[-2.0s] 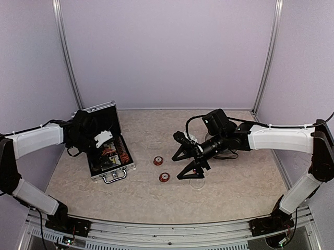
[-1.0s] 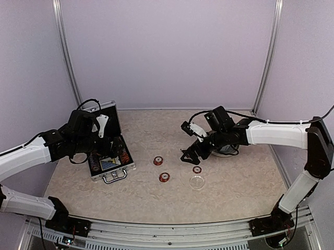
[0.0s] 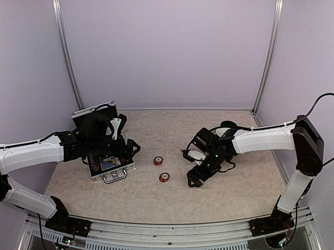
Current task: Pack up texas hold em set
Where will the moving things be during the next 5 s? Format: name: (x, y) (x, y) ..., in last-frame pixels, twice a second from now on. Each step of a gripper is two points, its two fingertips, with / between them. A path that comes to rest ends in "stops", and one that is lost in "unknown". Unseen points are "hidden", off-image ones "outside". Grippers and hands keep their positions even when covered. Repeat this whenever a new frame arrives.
clear round dealer button: (197, 182) hidden hidden (175, 158) (172, 156) (169, 155) (163, 154) (118, 149) (111, 156) (110, 159) (110, 160)
robot's left gripper: (122, 144)/(140, 148) (126, 145)/(144, 149) (128, 145)/(146, 149) (142, 148)/(157, 147) (157, 155)/(165, 150) (163, 156)/(166, 153) (157, 152)/(158, 151) (113, 148)/(114, 148) (107, 155)/(109, 154) (104, 159)/(108, 157) (94, 159)/(109, 152)
robot's right gripper: (189, 186)/(203, 175) (192, 190)/(204, 179) (193, 188)/(202, 180) (180, 172)/(187, 163) (167, 162)/(174, 152) (165, 163)/(173, 153) (164, 167)/(176, 150) (166, 168)/(178, 150) (168, 169)/(179, 152) (169, 169)/(181, 152) (173, 166)/(186, 151)

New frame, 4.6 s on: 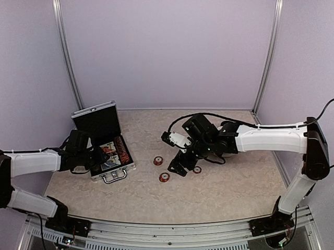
dark triangular all-in marker: hidden hidden (185, 152) hidden (185, 152) (184, 151) (182, 150) (165, 152) (151, 154) stops
robot's left gripper: (103, 159)/(109, 156) (93, 158)/(109, 151) (102, 154)/(120, 148) (106, 153)/(124, 148) (107, 153)/(124, 148) (107, 153)/(125, 149) (110, 152)/(127, 147) (126, 153)/(140, 147) (140, 155)/(148, 149) (147, 155)/(150, 152) (148, 154)/(149, 153)
robot's right gripper: (169, 169)/(181, 152) (174, 165)/(188, 151) (185, 161)/(200, 151) (184, 155)/(198, 147) (185, 155)/(196, 149) (185, 154)/(194, 149) (183, 153)/(192, 147) (166, 156)/(173, 149) (151, 157)/(157, 149) (149, 158)/(155, 150) (148, 159)/(154, 150)

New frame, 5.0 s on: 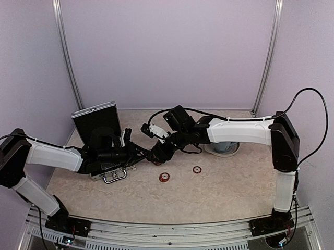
dark triangular all-in marker: (149, 154) (124, 151) (108, 149) (106, 150) (105, 151) (105, 151) (105, 151) (105, 151) hidden hidden hidden
robot's left gripper: (148, 154)/(149, 153) (135, 147)/(136, 146) (104, 149)/(105, 148) (106, 151)/(107, 149) (107, 147)/(108, 145) (107, 149)/(111, 145) (102, 147)/(108, 140) (98, 149)/(109, 139) (105, 153)/(121, 146) (108, 153)/(125, 147) (108, 153)/(126, 148)
robot's right gripper: (148, 159)/(154, 150) (149, 164)/(159, 149) (150, 163)/(161, 149) (153, 166)/(163, 152) (154, 166)/(165, 152) (155, 166)/(165, 152) (155, 166)/(165, 152) (160, 165)/(172, 151) (180, 168)/(194, 157) (193, 171)/(205, 163) (194, 172)/(203, 166)

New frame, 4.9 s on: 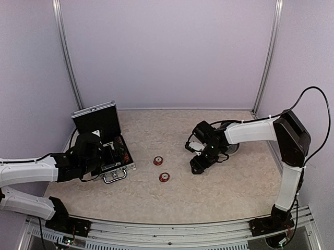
robot's right gripper: (193, 172)/(203, 165) (194, 173)/(202, 167) (194, 173)/(200, 168) (193, 173)/(199, 168) (191, 171)/(197, 165) (191, 174)/(198, 167) (191, 174)/(196, 169) (187, 173)/(192, 168) (189, 178)/(196, 169) (189, 177)/(195, 170) (189, 177)/(193, 171)

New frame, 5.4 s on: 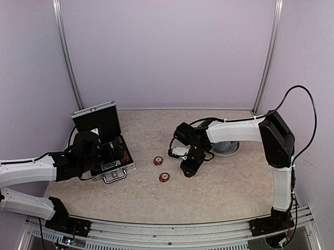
robot's left gripper: (107, 151)/(124, 146) (108, 152)/(125, 147) (109, 153)/(126, 148) (116, 154)/(135, 152) (139, 159)/(158, 164) (135, 163)/(154, 168) (116, 156)/(136, 156) (111, 155)/(130, 153) stops
robot's right gripper: (186, 176)/(190, 169) (184, 175)/(190, 166) (185, 178)/(190, 170) (184, 183)/(189, 175) (191, 165)/(201, 158) (186, 166)/(197, 157) (161, 179)/(172, 167) (161, 185)/(169, 174) (161, 184)/(167, 175) stops

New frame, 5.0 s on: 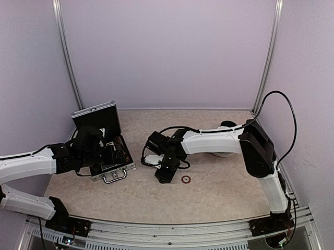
robot's left gripper: (109, 155)/(128, 152) (110, 156)/(128, 153) (118, 164)/(133, 157) (135, 168)/(142, 159) (146, 165)/(150, 157) (150, 164)/(154, 157) (154, 165)/(157, 160) (152, 167)/(154, 162) (153, 169)/(155, 164) (155, 170)/(156, 167) (156, 168)/(157, 167)
robot's right gripper: (162, 182)/(165, 175) (165, 182)/(168, 175) (162, 173)/(165, 166) (154, 168)/(157, 161) (149, 167)/(152, 159) (152, 172)/(155, 165) (155, 174)/(158, 167) stops

